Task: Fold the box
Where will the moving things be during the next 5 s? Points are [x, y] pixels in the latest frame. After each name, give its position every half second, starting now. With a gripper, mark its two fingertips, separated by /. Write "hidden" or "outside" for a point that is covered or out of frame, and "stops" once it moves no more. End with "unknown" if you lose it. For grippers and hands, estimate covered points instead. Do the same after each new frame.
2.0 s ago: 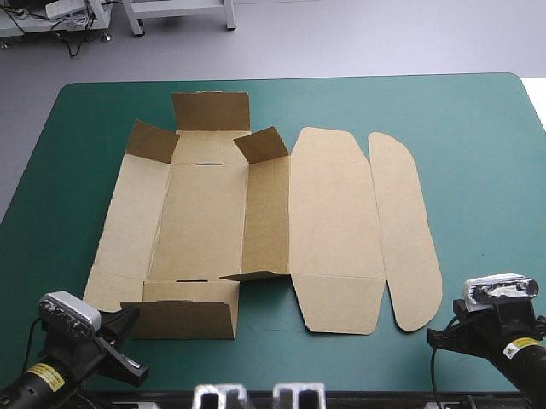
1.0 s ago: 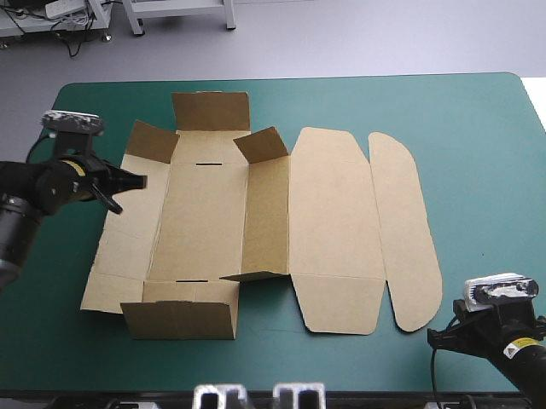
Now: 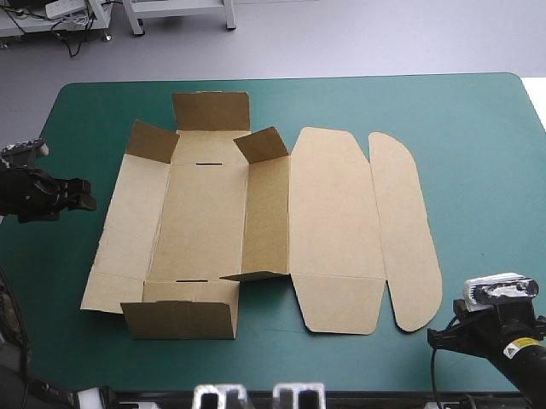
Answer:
brown cardboard box: [261, 225] [261, 225] [261, 225] [264, 222] [271, 227] [286, 245] [300, 264] [306, 272] [306, 273] [305, 274] [301, 276]
left gripper: [95, 204]/[86, 207] [115, 211]/[97, 221] [134, 232]/[119, 238] [140, 227]/[131, 231] [160, 217]/[156, 219] [201, 196]/[199, 198] [242, 175]/[242, 178] [259, 167]/[260, 170] stops
right gripper: [454, 305]/[458, 300] [454, 305]/[458, 300] [454, 305]/[458, 300] [454, 305]/[458, 300] [457, 301]/[462, 295] [466, 290]/[471, 284] [475, 279]/[480, 273] [465, 243]/[469, 237] [442, 190]/[444, 184] [419, 138]/[419, 132] [410, 158]/[409, 153]

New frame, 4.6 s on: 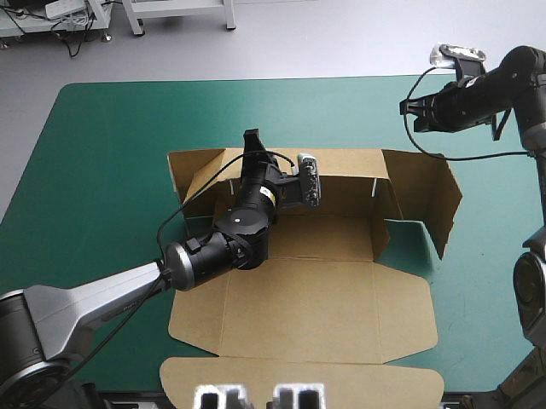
left gripper: [263, 166]/[264, 170] [263, 166]/[264, 170] [262, 168]/[263, 171] [263, 167]/[264, 170] [263, 167]/[264, 170] [264, 167]/[264, 170] [264, 166]/[264, 170] [263, 165]/[264, 169] [261, 163]/[262, 171] [230, 141]/[237, 150] [192, 114]/[205, 122]
right gripper: [415, 128]/[415, 122] [409, 165]/[408, 160] [399, 197]/[398, 192] [396, 233]/[395, 228] [391, 232]/[390, 227] [384, 229]/[383, 224] [369, 222]/[368, 217] [368, 204]/[369, 200] [366, 194]/[374, 192] [372, 198]/[382, 196] [382, 204]/[390, 203]

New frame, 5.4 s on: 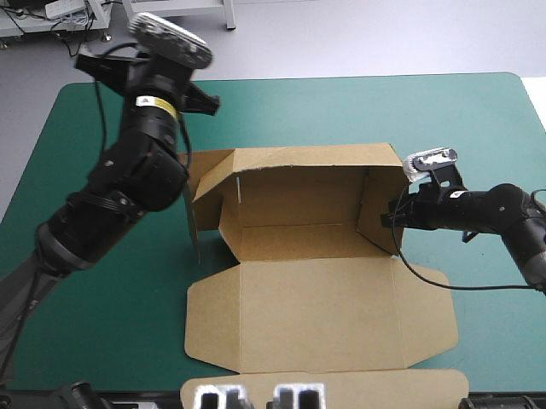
brown cardboard box: [311, 279] [317, 282] [325, 283] [334, 283] [342, 283] [344, 283] [345, 282] [333, 274] [312, 234] [298, 212] [278, 189]
left gripper: [158, 90]/[177, 97] [96, 148]/[104, 155] [78, 172]/[82, 178] [89, 173]/[93, 179] [100, 174]/[103, 180] [108, 174]/[110, 180] [114, 177]/[116, 183] [122, 175]/[123, 180] [113, 155]/[115, 161] [132, 133]/[133, 138] [156, 122]/[157, 126]
right gripper: [390, 210]/[397, 210] [400, 211]/[408, 210] [405, 197]/[415, 196] [407, 173]/[420, 173] [410, 149]/[426, 150] [398, 175]/[415, 174] [384, 192]/[396, 192] [374, 186]/[381, 186] [376, 141]/[383, 141] [366, 112]/[373, 111] [345, 99]/[352, 98]

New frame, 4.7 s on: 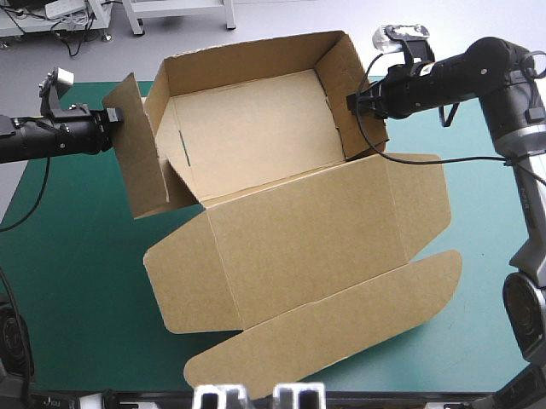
brown cardboard box: [294, 210] [270, 179] [265, 175] [264, 177] [266, 175] [278, 162] [286, 158] [293, 157] [294, 158] [291, 158] [288, 172]
left gripper: [143, 127]/[144, 131] [162, 120]/[163, 124] [170, 115]/[171, 121] [173, 109]/[174, 115] [174, 109]/[175, 115] [176, 109]/[177, 115] [177, 109]/[178, 115] [180, 109]/[181, 115] [184, 104]/[185, 111] [185, 95]/[187, 104] [191, 103]/[190, 111]
right gripper: [361, 107]/[368, 107] [338, 94]/[344, 93] [330, 96]/[337, 96] [329, 98]/[336, 97] [330, 97]/[337, 96] [340, 88]/[346, 87] [350, 84]/[357, 83] [359, 84]/[366, 83] [362, 84]/[368, 83] [360, 84]/[366, 83] [357, 95]/[364, 94]

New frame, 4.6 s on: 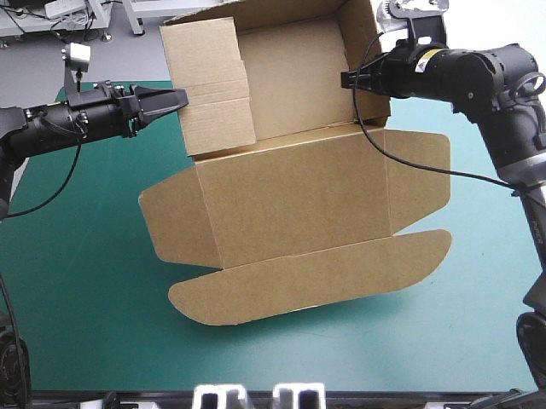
brown cardboard box: [290, 158] [288, 177] [286, 196] [283, 214] [272, 252] [272, 265] [281, 262] [293, 260] [298, 259] stops
left gripper: [186, 93]/[188, 102] [192, 106]/[190, 114] [199, 119]/[193, 125] [206, 133]/[195, 136] [213, 164]/[206, 166] [218, 178]/[212, 179] [226, 180]/[214, 180] [244, 185]/[218, 182] [233, 172]/[209, 173] [202, 148]/[191, 158] [173, 150]/[172, 166]
right gripper: [359, 84]/[366, 84] [356, 99]/[363, 98] [352, 113]/[360, 113] [349, 128]/[357, 128] [342, 171]/[349, 171] [337, 187]/[344, 187] [339, 182]/[348, 181] [347, 176]/[364, 173] [351, 171]/[372, 168] [352, 167]/[375, 165] [351, 167]/[376, 165]

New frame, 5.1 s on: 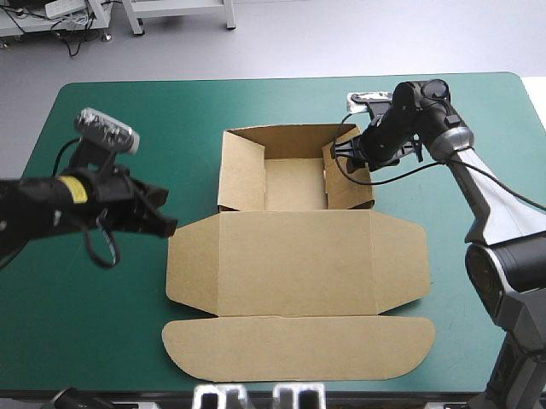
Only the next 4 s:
brown cardboard box: [298, 259] [300, 259] [373, 235] [412, 227] [444, 221] stops
left gripper: [168, 193]/[165, 206] [122, 291]/[124, 297] [102, 325]/[105, 331] [101, 327]/[104, 334] [101, 329]/[104, 336] [106, 328]/[109, 335] [113, 323]/[116, 329] [114, 324]/[117, 330] [116, 326]/[119, 332]
right gripper: [348, 171]/[373, 170] [360, 178]/[367, 177] [435, 153]/[442, 153] [491, 145]/[499, 148] [530, 150]/[539, 152] [493, 219]/[506, 214] [467, 308]/[476, 302] [462, 320]/[469, 314] [461, 320]/[468, 314]

